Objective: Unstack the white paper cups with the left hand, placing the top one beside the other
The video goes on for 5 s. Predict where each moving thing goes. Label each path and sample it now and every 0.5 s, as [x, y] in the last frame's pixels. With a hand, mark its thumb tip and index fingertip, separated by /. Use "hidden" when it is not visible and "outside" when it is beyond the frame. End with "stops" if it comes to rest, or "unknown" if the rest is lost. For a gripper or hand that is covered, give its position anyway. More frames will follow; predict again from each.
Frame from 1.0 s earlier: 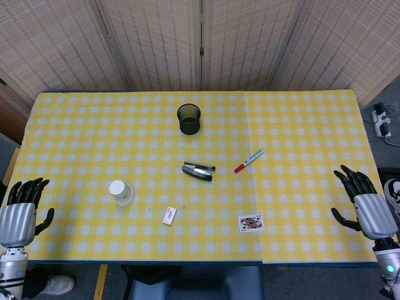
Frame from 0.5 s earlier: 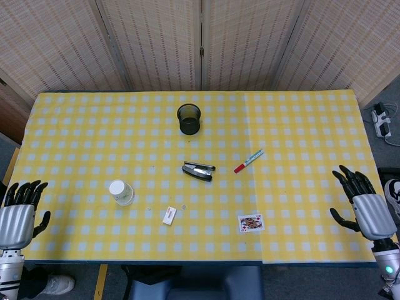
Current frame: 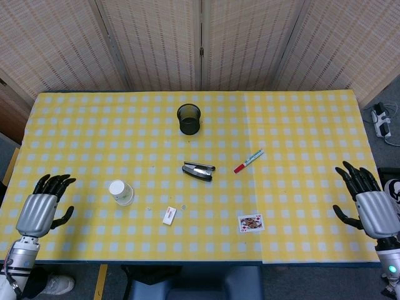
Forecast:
white paper cup: [121, 192] [121, 192] [121, 192] [121, 192] [121, 192] [121, 191] [119, 187] [101, 182] [91, 190] [98, 193] [100, 193]
left robot hand: [72, 207]/[75, 179] [101, 195]/[111, 166] [107, 199]/[117, 172] [111, 198]/[121, 176] [114, 197]/[122, 178] [114, 196]/[121, 179] [111, 193]/[119, 175] [93, 190]/[99, 170] [85, 197]/[90, 178] [91, 198]/[96, 178] [92, 199]/[97, 168]
right robot hand: [334, 206]/[336, 168] [344, 200]/[347, 161] stops

